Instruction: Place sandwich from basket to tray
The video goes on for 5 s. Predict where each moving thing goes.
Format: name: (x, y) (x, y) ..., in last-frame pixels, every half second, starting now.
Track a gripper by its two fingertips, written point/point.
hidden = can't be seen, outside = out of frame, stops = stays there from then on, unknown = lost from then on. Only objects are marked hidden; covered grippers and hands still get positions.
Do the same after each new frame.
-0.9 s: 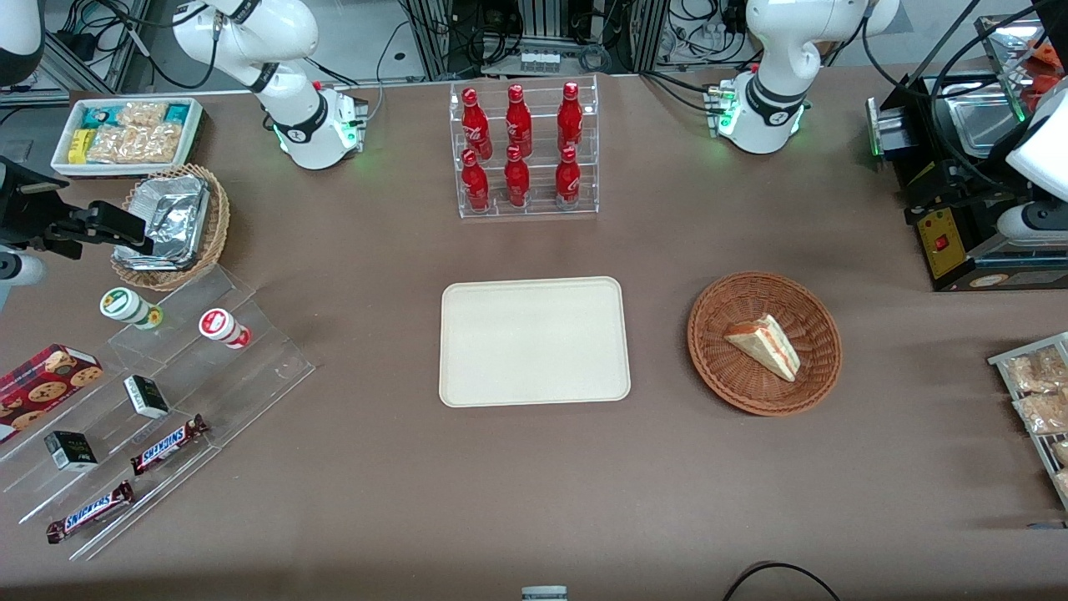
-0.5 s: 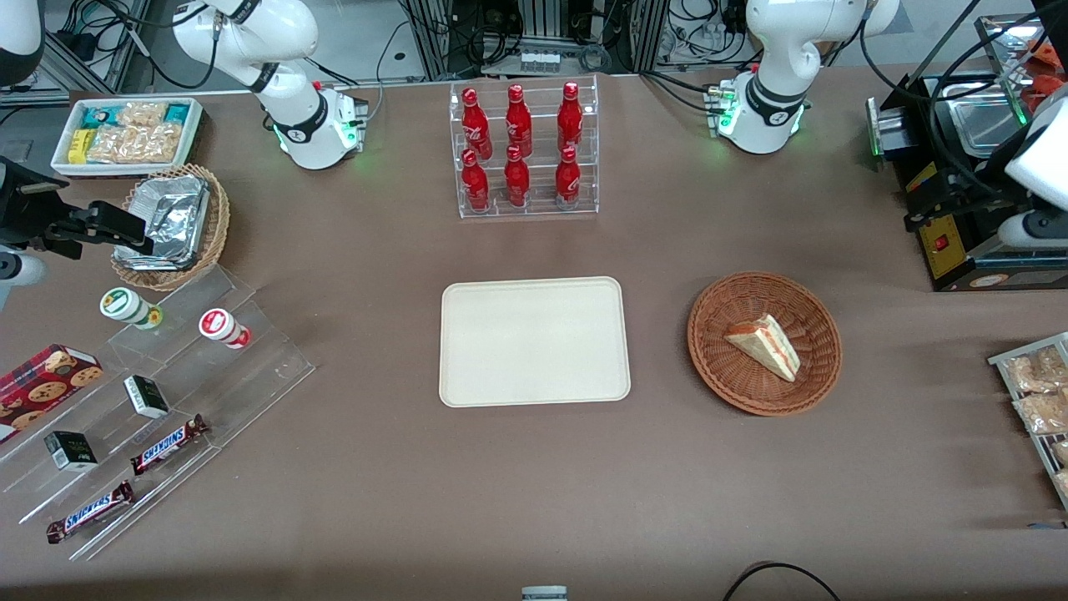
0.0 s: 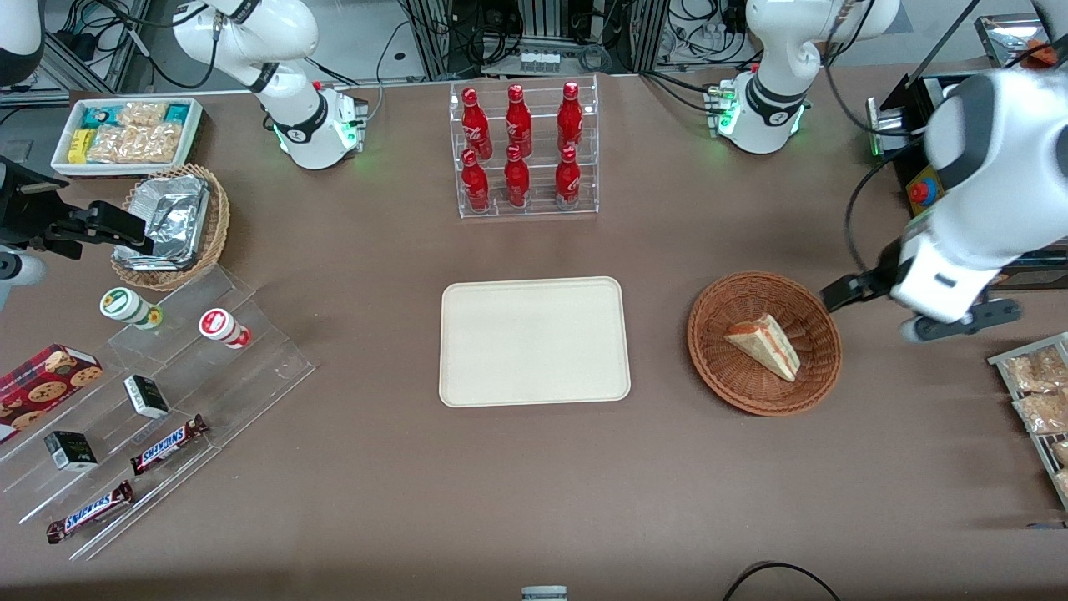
triangular sandwich: (764, 346) (764, 346) (764, 346) (764, 346) (770, 346) (656, 328) (565, 327) (539, 331) stops
gripper: (830, 306)/(886, 293) (779, 344)/(810, 312) (752, 344)/(781, 313) (750, 340)/(769, 319) (764, 332)/(773, 323) (639, 297)/(649, 294) (545, 297)/(554, 296) (540, 311)/(548, 311) (522, 314)/(548, 314) (539, 320)/(590, 315) (706, 309)/(765, 287)

